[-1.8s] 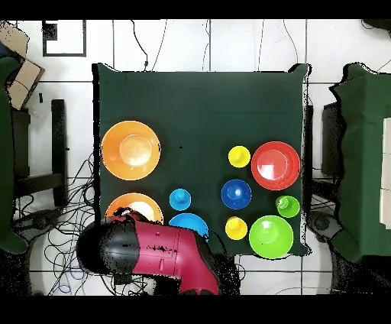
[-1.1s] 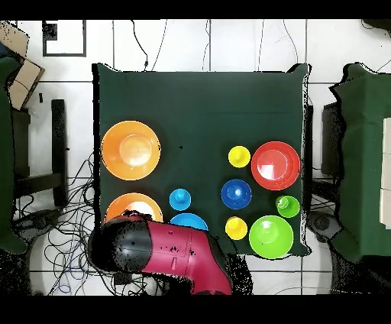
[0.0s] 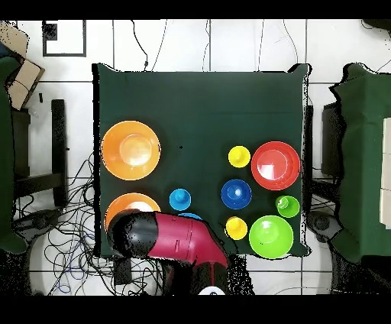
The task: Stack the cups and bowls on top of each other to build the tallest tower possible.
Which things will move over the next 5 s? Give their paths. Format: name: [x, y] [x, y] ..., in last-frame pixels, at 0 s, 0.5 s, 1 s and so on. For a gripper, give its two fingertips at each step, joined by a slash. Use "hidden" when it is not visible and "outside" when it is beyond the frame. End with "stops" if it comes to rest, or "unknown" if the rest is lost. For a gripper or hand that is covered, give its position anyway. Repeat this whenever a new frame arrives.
gripper: [143, 223]/[156, 229] [146, 224]/[158, 231] [150, 225]/[161, 231] [154, 227]/[165, 233] [154, 227]/[165, 233] [156, 224]/[167, 230] [157, 223]/[168, 228] [160, 224]/[170, 229] [161, 225]/[171, 229] [161, 226]/[171, 231] [160, 222]/[170, 227]

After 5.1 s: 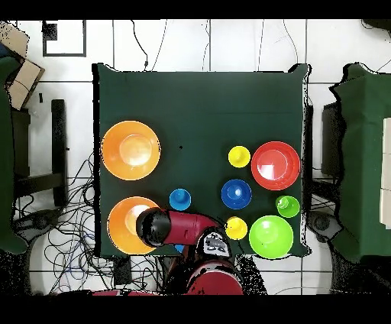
gripper: [159, 220]/[170, 225] [160, 211]/[170, 216] [160, 208]/[170, 213] [159, 207]/[169, 212] [159, 203]/[169, 208] [158, 200]/[169, 205] [158, 199]/[168, 204] [157, 196]/[168, 202] stops

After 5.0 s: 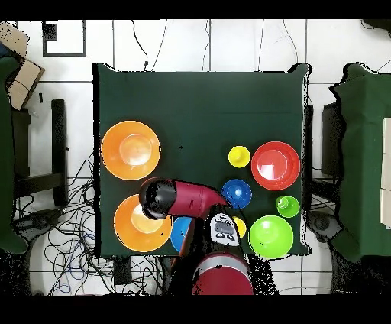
gripper: [160, 196]/[170, 201] [161, 197]/[172, 202] [163, 199]/[173, 204] [163, 200]/[173, 205] [163, 200]/[173, 205] [163, 199]/[173, 205] [163, 200]/[173, 205] [171, 199]/[171, 199] [172, 198]/[172, 198] [172, 194]/[172, 194] [174, 191]/[174, 191]

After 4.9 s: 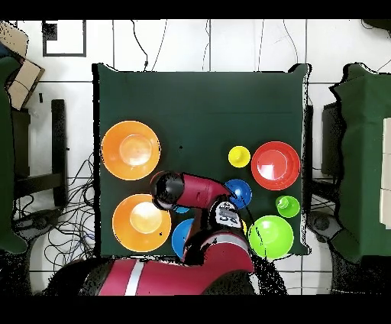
light blue cup: [181, 203] [183, 202] [188, 194] [191, 188] [189, 184] [189, 182] [189, 181] [189, 180] [189, 179] [189, 179] [192, 176]
gripper: [174, 191]/[174, 191] [175, 191]/[175, 191] [179, 183]/[179, 183] [181, 176]/[181, 176] [181, 172]/[181, 172] [181, 171]/[181, 171] [181, 170]/[181, 170] [181, 170]/[181, 170] [181, 168]/[181, 168] [181, 168]/[181, 168] [176, 163]/[185, 169]

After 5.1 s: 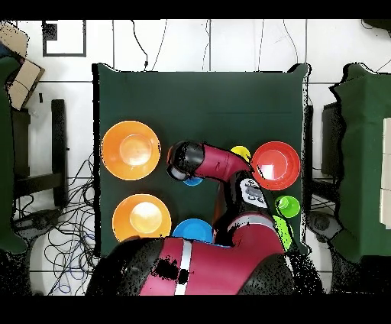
gripper: [176, 163]/[185, 169] [175, 164]/[184, 170] [175, 164]/[184, 170] [174, 163]/[183, 169] [172, 163]/[181, 169] [171, 158]/[181, 164] [172, 161]/[182, 168] [173, 163]/[184, 170] [183, 158]/[194, 165] [201, 163]/[212, 171] [207, 169]/[218, 177]

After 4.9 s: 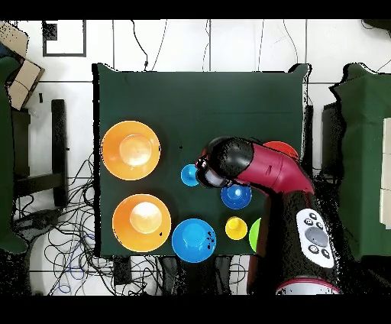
gripper: [207, 169]/[217, 176] [207, 169]/[217, 177] [206, 171]/[216, 177] [207, 172]/[217, 179] [212, 175]/[222, 181] [218, 178]/[228, 185] [219, 179]/[229, 185] [216, 183]/[226, 189] [214, 187]/[224, 193] [213, 191]/[223, 197] [212, 194]/[222, 199]

